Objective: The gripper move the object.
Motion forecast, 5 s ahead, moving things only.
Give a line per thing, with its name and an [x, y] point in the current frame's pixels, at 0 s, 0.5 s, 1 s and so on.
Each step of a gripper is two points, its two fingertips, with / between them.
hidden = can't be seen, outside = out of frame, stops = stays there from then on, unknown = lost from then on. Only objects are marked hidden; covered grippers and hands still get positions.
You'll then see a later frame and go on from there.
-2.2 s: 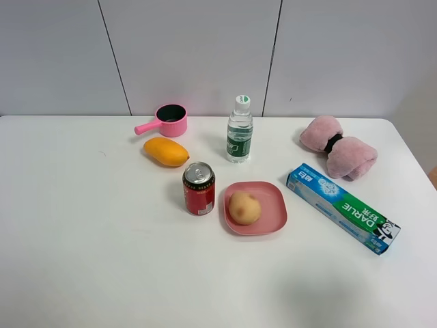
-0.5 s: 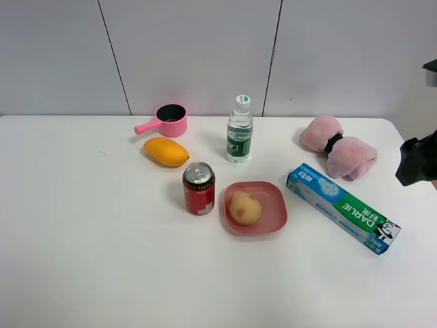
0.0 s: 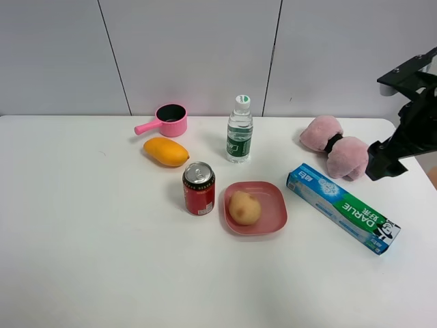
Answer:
blue and green Darlie toothpaste box: [343, 208] [343, 208] [343, 208] [343, 208] [326, 185] [285, 126] [244, 67] [124, 135] [124, 174] [130, 200] [141, 219]
black robot gripper: [373, 180]/[406, 170] [348, 197]/[376, 185] [335, 211]/[358, 198] [328, 219]/[348, 205] [312, 193]/[334, 180] [271, 131]/[302, 118] [231, 69]/[269, 56] [109, 142]/[143, 130] [111, 182]/[141, 170] [117, 207]/[145, 195] [126, 222]/[153, 209]

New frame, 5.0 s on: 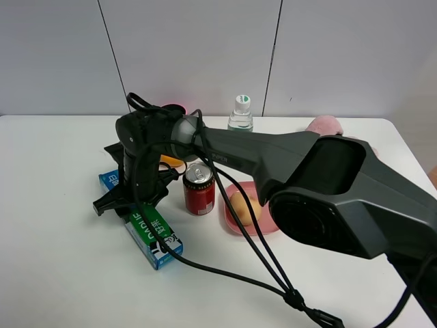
black robot gripper: [126, 222]/[153, 209] [120, 222]/[154, 205] [105, 140]/[158, 119] [96, 26]/[163, 5] outside outside outside outside outside outside outside

